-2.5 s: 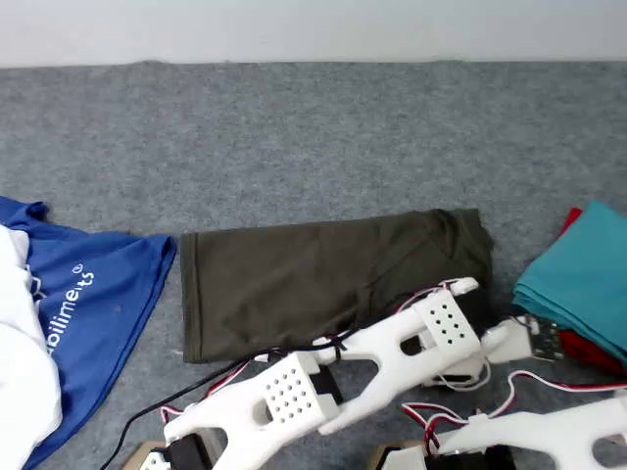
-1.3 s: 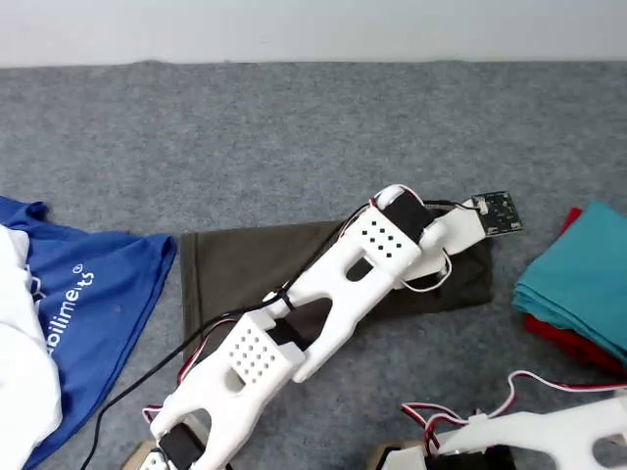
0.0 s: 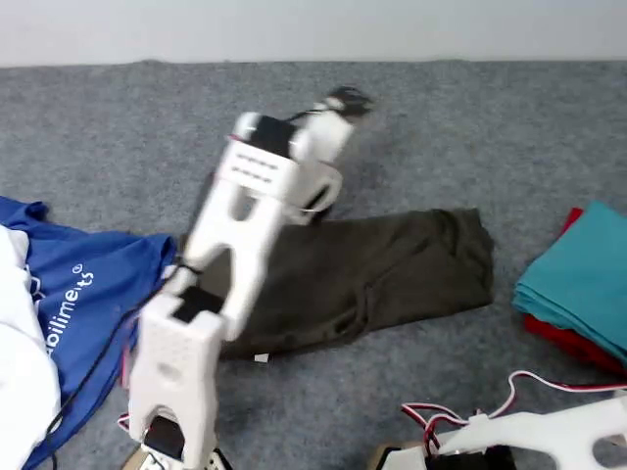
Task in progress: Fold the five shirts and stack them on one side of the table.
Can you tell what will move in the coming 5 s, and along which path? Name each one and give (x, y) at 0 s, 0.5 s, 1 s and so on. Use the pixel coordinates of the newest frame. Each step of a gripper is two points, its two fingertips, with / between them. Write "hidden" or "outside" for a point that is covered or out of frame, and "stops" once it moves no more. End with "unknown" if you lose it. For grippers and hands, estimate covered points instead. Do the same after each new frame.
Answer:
dark olive shirt: (336, 281) (336, 281) (336, 281) (335, 281) (327, 279) (326, 277) (346, 275) (367, 274) (373, 273) stops
left gripper: (315, 221)/(298, 215) (278, 255)/(254, 247) (240, 288)/(210, 279) (211, 304)/(188, 297) (192, 286)/(185, 284) (207, 267)/(200, 265) (276, 260)/(269, 257) (345, 253)/(338, 248) (357, 248)/(350, 243) (354, 244)/(348, 239) (364, 256)/(357, 250)

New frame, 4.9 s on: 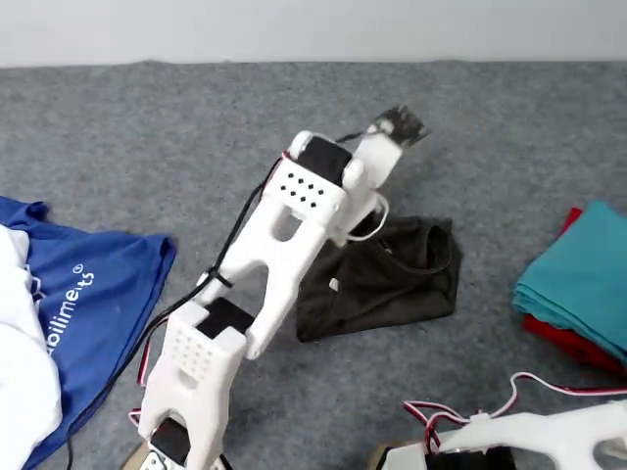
dark olive shirt: (377, 273) (378, 282) (379, 287) (379, 287) (379, 287) (379, 287) (379, 287) (379, 287) (384, 280) (386, 276) (386, 275)
left gripper: (353, 241)/(346, 236) (407, 314)/(399, 307) (439, 364)/(425, 348) (331, 255)/(319, 246) (168, 251)/(157, 247) (116, 260)/(104, 259) (103, 274)/(91, 274) stops
right gripper: outside outside outside outside (468, 299)/(490, 296) (447, 260)/(470, 258) (432, 245)/(458, 241) (423, 243)/(439, 240) (438, 216)/(446, 215) (439, 228)/(449, 227) (443, 254)/(456, 254)

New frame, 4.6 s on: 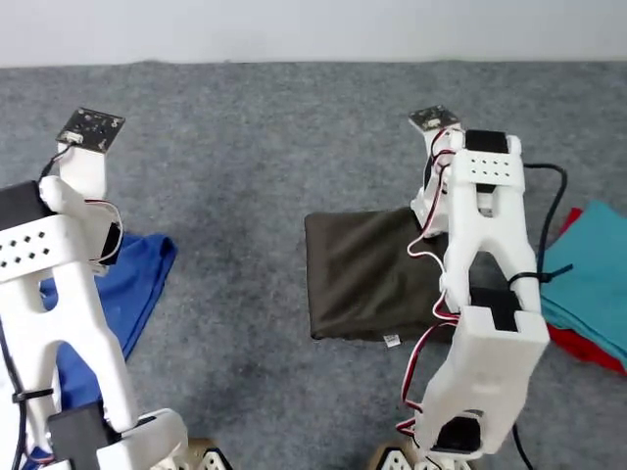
dark olive shirt: (386, 275) (386, 275) (386, 275) (386, 275) (388, 276) (404, 279) (397, 279) (397, 279) (395, 279) (394, 279) (397, 262)
right gripper: (439, 230)/(450, 229) (444, 260)/(458, 260) (449, 290)/(466, 291) (454, 314)/(473, 316) (463, 318)/(473, 320) (485, 325)/(494, 328) (455, 297)/(475, 299) (432, 278)/(463, 278) (421, 279)/(444, 277) (422, 282)/(435, 276) (437, 250)/(444, 241)

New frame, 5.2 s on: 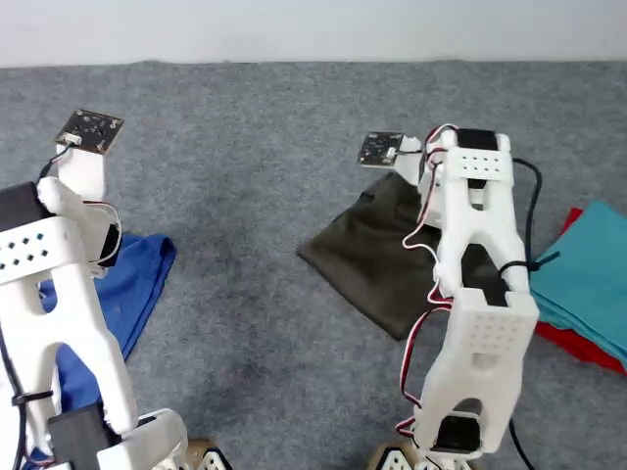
dark olive shirt: (400, 251) (398, 247) (398, 247) (398, 247) (398, 247) (397, 246) (407, 246) (436, 245) (527, 238) (587, 250) (604, 280)
right gripper: (445, 227)/(451, 218) (440, 213)/(460, 199) (428, 205)/(465, 204) (405, 229)/(446, 237) (392, 258)/(430, 275) (395, 260)/(419, 273) (413, 259)/(428, 266) (446, 256)/(456, 258) (530, 244)/(540, 248) (595, 259)/(603, 264) (619, 283)/(625, 289)

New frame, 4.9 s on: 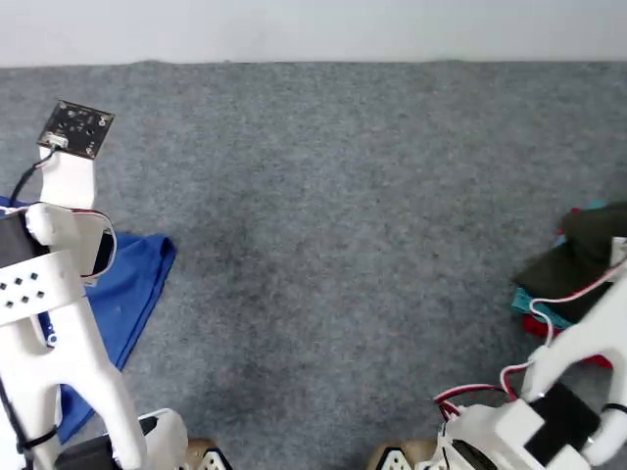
dark olive shirt: (602, 278) (609, 289) (608, 290) (604, 294) stops
white shirt: (14, 352) (14, 352) (14, 352) (14, 352) (14, 352) (14, 352) (14, 352) (14, 352) (12, 350) (19, 307) (104, 259)
left gripper: (94, 285)/(82, 285) (94, 285)/(82, 285) (94, 285)/(82, 285) (96, 288)/(84, 288) (99, 291)/(87, 291) (81, 323)/(58, 327) (66, 356)/(38, 364) (54, 387)/(22, 399) (39, 389)/(31, 392) (30, 322)/(22, 324) (138, 224)/(129, 222)
right gripper: (619, 283)/(625, 289) outside outside (572, 298)/(596, 311) (570, 294)/(593, 306) (558, 305)/(578, 316) (555, 308)/(574, 319) stops

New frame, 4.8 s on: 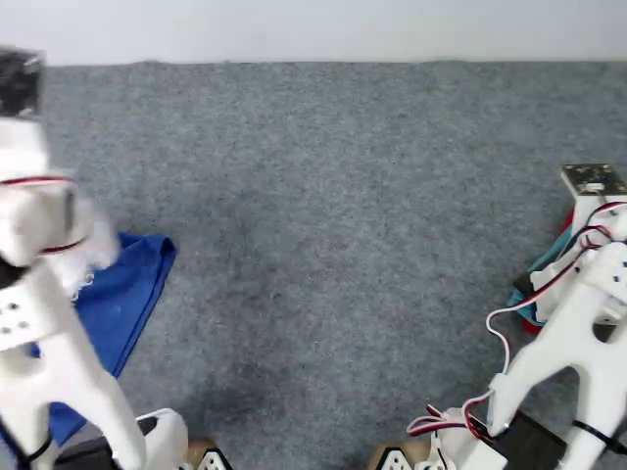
white shirt: (39, 269) (201, 245) (223, 241) (226, 247) (225, 249) (225, 249) (225, 249) (231, 243) (242, 240) (252, 235) (258, 245)
left gripper: (61, 250)/(51, 250) (253, 186)/(245, 181) (280, 155)/(261, 147) (214, 144)/(192, 138) (126, 184)/(111, 185) (39, 236)/(32, 244) (1, 274)/(0, 286) (0, 280)/(0, 292) (3, 278)/(0, 289) (17, 268)/(0, 278) (19, 266)/(0, 276)
right gripper: (555, 308)/(574, 319) (549, 315)/(568, 326) (546, 317)/(567, 326) (478, 305)/(499, 304) (382, 317)/(402, 306) (284, 335)/(302, 315) (216, 339)/(235, 318) (241, 290)/(252, 279) (286, 240)/(293, 233) (313, 224)/(319, 214) (310, 233)/(317, 217)

